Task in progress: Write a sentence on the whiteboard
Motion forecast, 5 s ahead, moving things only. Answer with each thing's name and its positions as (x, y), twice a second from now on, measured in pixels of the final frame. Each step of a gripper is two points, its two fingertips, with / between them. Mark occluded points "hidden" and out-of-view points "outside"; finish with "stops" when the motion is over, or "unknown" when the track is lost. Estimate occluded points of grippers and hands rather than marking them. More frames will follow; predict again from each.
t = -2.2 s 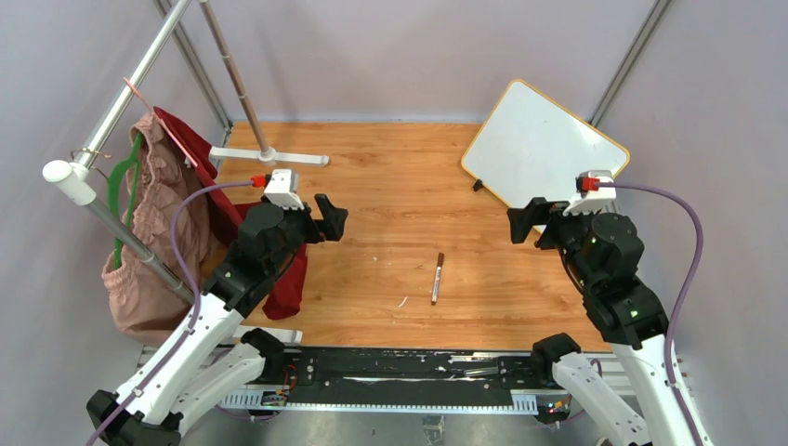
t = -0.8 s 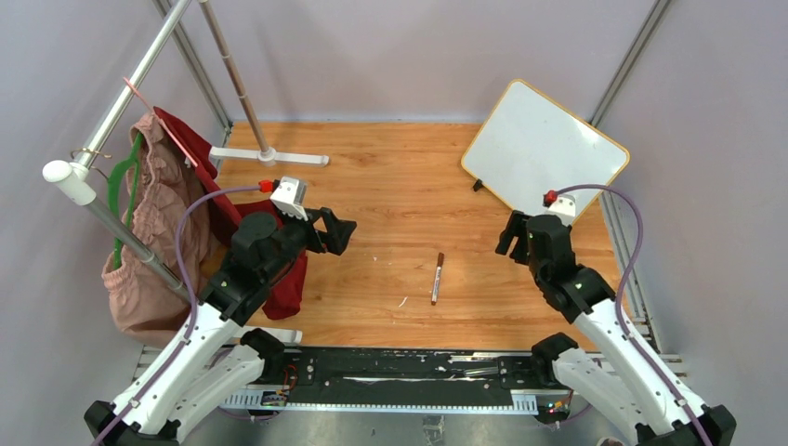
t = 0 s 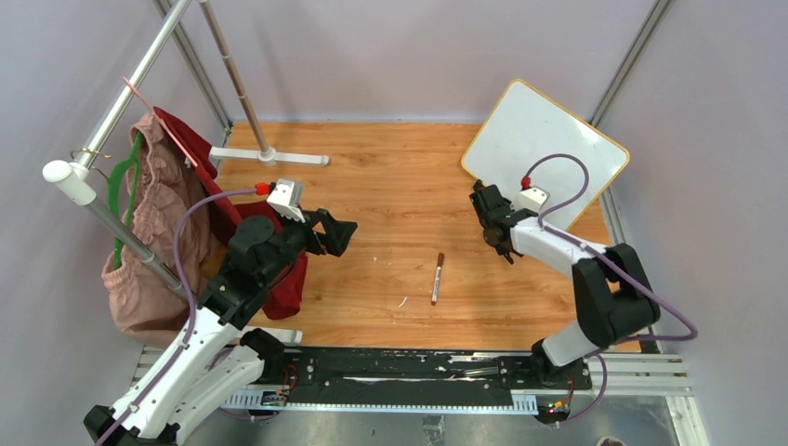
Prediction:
yellow-framed whiteboard: (544, 159) (544, 159) (544, 159) (544, 159) (543, 159) (530, 158) (501, 160) (458, 175) (440, 186) stops
robot's right gripper: (504, 231)/(524, 243) (510, 227)/(525, 238) (514, 223)/(526, 231) (519, 222)/(528, 228) (521, 223)/(524, 225) (518, 223)/(522, 225) (494, 230)/(499, 231) (469, 237)/(473, 237) (468, 246)/(472, 245) (466, 246)/(474, 244) (464, 257)/(483, 251)

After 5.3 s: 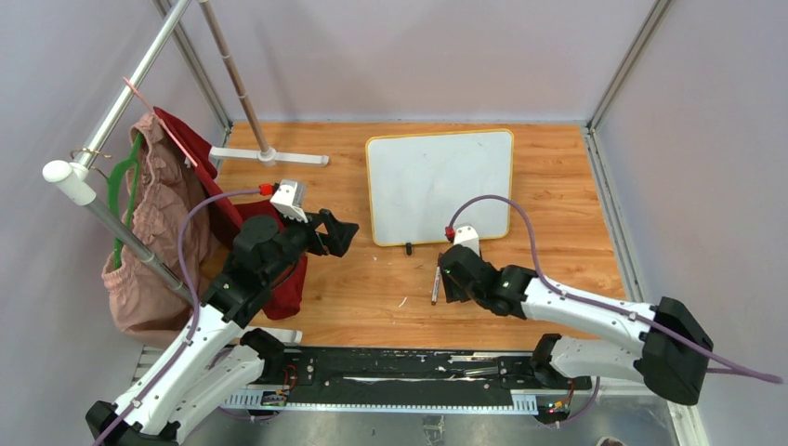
white marker pen: (437, 281) (437, 281) (441, 282) (441, 283) (430, 283) (422, 275) (416, 268) (413, 268) (408, 269) (401, 274) (401, 277)
red-brown marker cap: (441, 260) hidden hidden hidden (419, 259) (413, 249) (408, 241) (407, 241) (402, 243) (394, 247) (393, 248)
robot's left gripper: (325, 216)/(357, 224) (324, 217)/(356, 224) (324, 217)/(356, 224) (324, 217)/(356, 224) (346, 218)/(371, 225) (397, 235)/(412, 246) (408, 236)/(415, 243) (413, 240)/(414, 241) (406, 244)/(407, 245) (399, 248)/(400, 249) (399, 247)/(400, 248)
robot's right gripper: (448, 285)/(465, 280) (433, 283)/(452, 283) (436, 287)/(447, 287) (444, 289)/(444, 289) (434, 289)/(434, 289) (425, 275)/(425, 275) (418, 273)/(418, 273) (414, 274)/(415, 273) (401, 288)/(419, 265) (389, 282)/(403, 265) (392, 271)/(392, 270)

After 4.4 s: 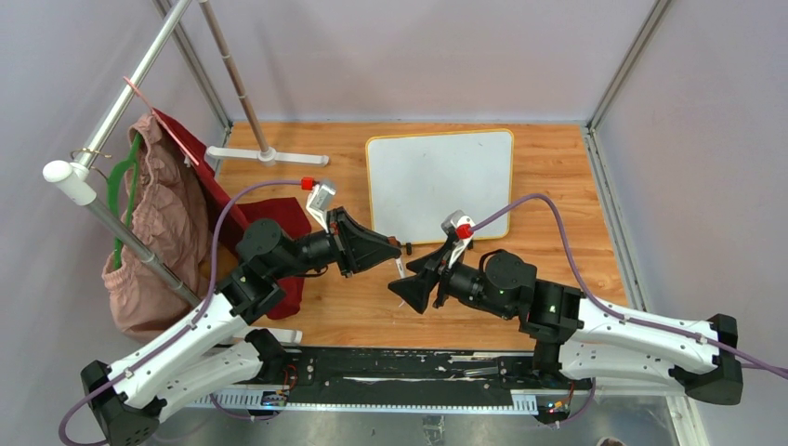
white marker pen: (401, 274) (400, 276) (406, 280) (412, 283) (464, 272) (498, 276) (501, 278) (502, 278) (502, 278) (490, 278) (456, 278)
red-brown marker cap: (394, 246) (393, 248) (396, 250) (377, 217) (382, 224) hidden hidden hidden hidden (425, 302) (425, 302)
robot's left gripper: (400, 247)/(400, 248) (399, 248)/(400, 249) (400, 246)/(401, 247) (386, 215)/(386, 216) (396, 248)/(397, 249) (414, 292)/(415, 292) (424, 299)/(425, 300) (423, 298)/(428, 302) (420, 296)/(429, 302) (408, 249)/(427, 259) (385, 241)/(407, 266)
robot's right gripper: (389, 283)/(405, 265) (391, 271)/(392, 268) (398, 273)/(398, 273) (404, 277)/(405, 277) (475, 265)/(476, 265) (494, 271)/(495, 271) (497, 273)/(497, 272) (499, 273)/(499, 273) (499, 273)/(499, 273) (491, 274)/(491, 274) (441, 281)/(441, 280)

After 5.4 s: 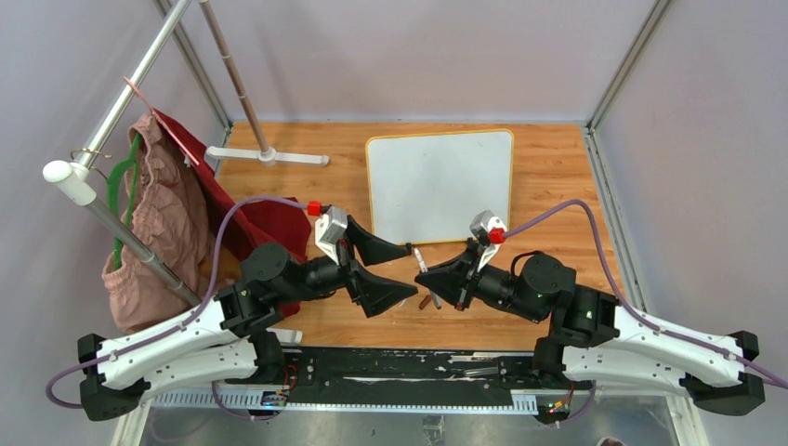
white marker pen: (427, 277) (433, 281) (438, 284) (439, 286) (438, 288) (438, 291) (440, 293) (434, 279) (421, 242) (414, 221) (412, 216)
robot's left gripper: (407, 252)/(418, 286) (418, 244)/(429, 275) (432, 248)/(436, 270) (439, 257)/(441, 271) (441, 264)/(441, 266) (441, 263)/(441, 273) (440, 268)/(440, 276) (435, 262)/(435, 263) (396, 213)/(396, 214) (384, 193)/(384, 194) (384, 192)/(383, 193)
robot's right gripper: (418, 272)/(418, 272) (417, 274)/(417, 273) (428, 280)/(428, 280) (426, 283)/(426, 282) (426, 283)/(427, 283) (424, 288)/(424, 287) (428, 286)/(428, 286) (425, 295)/(430, 277) (423, 262)/(433, 234) (406, 232)/(416, 214) (405, 219)/(413, 207)

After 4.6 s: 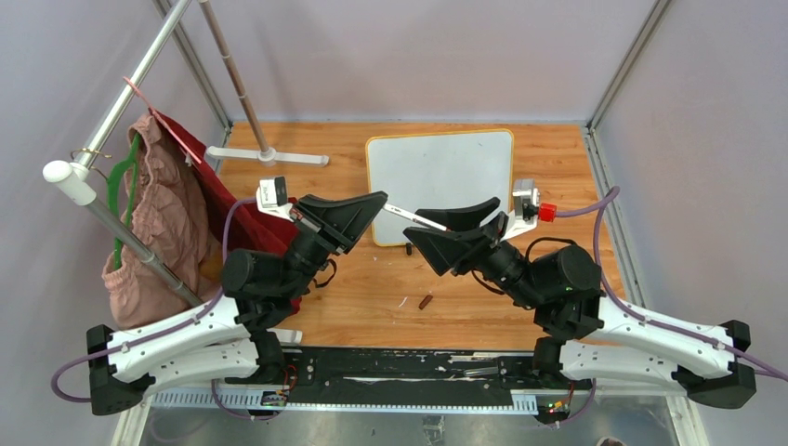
white marker pen: (412, 217) (413, 216) (416, 215) (416, 214) (416, 215) (417, 216) (418, 215) (421, 211) (470, 208) (444, 218) (430, 224)
robot's left gripper: (384, 193)/(384, 194) (385, 192)/(385, 192) (388, 193)/(388, 193) (388, 192)/(387, 192) (388, 192)/(387, 192) (388, 193)/(387, 192) (390, 194)/(389, 194) (392, 196)/(386, 195) (363, 206)/(377, 213) (413, 218)/(423, 236) (419, 200)/(418, 212)
robot's right gripper: (406, 227)/(416, 211) (404, 217)/(412, 206) (404, 211)/(411, 201) (404, 208)/(409, 202) (401, 207)/(404, 203) (403, 206)/(404, 205) (403, 208)/(406, 204) (408, 207)/(410, 205) (470, 206)/(472, 204) (440, 218)/(442, 216) (424, 221)/(425, 218)

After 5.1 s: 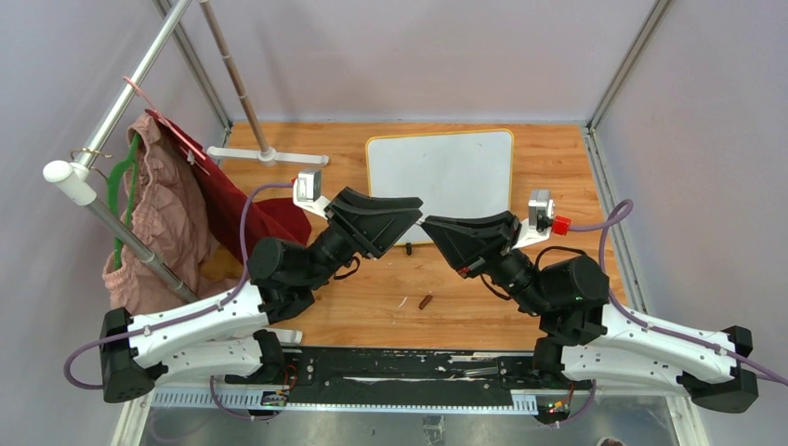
white marker pen: (427, 225) (428, 221) (428, 221) (427, 221) (428, 221) (428, 220) (426, 219) (436, 218) (482, 216) (478, 217) (463, 216)
robot's left gripper: (421, 200)/(420, 209) (422, 202)/(420, 207) (421, 205)/(421, 205) (420, 205)/(419, 205) (421, 206)/(421, 206) (419, 205)/(419, 205) (419, 205)/(419, 205) (416, 206)/(414, 216) (358, 206)/(391, 222) (353, 211)/(382, 213) (356, 196)/(379, 194)
robot's right gripper: (425, 220)/(426, 218) (429, 216)/(431, 214) (431, 216)/(432, 213) (426, 224)/(431, 215) (424, 221)/(428, 214) (426, 217)/(430, 210) (425, 216)/(427, 212) (427, 216)/(429, 214) (486, 208)/(490, 206) (471, 216)/(475, 215) (453, 209)/(456, 208)

